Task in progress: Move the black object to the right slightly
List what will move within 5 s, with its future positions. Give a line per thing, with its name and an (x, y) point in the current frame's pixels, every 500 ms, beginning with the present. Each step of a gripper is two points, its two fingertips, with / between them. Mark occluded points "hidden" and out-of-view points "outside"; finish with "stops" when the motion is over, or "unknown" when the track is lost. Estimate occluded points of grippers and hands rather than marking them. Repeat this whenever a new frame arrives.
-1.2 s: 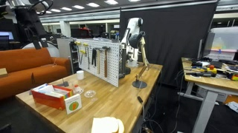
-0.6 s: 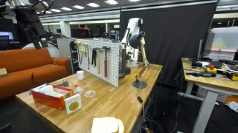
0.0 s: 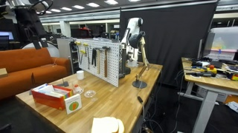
gripper: (46, 47)/(40, 49) (46, 47)/(39, 49) (55, 47)/(49, 49) (63, 50)/(57, 50) (63, 49)/(57, 50) (64, 47)/(57, 48) (64, 48)/(56, 49) (64, 49)/(56, 50) (64, 50)/(56, 51) (63, 55)/(53, 55) (62, 60)/(52, 60)

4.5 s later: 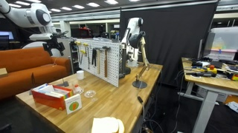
gripper: (63, 55)/(53, 55) (62, 60)/(52, 60) (62, 60)/(51, 60) (63, 66)/(52, 67) (67, 70)/(56, 71) (66, 73)/(61, 74) (64, 74)/(63, 74) (64, 74)/(64, 74) (66, 74)/(66, 74) (67, 75)/(67, 75) (68, 75)/(64, 76)

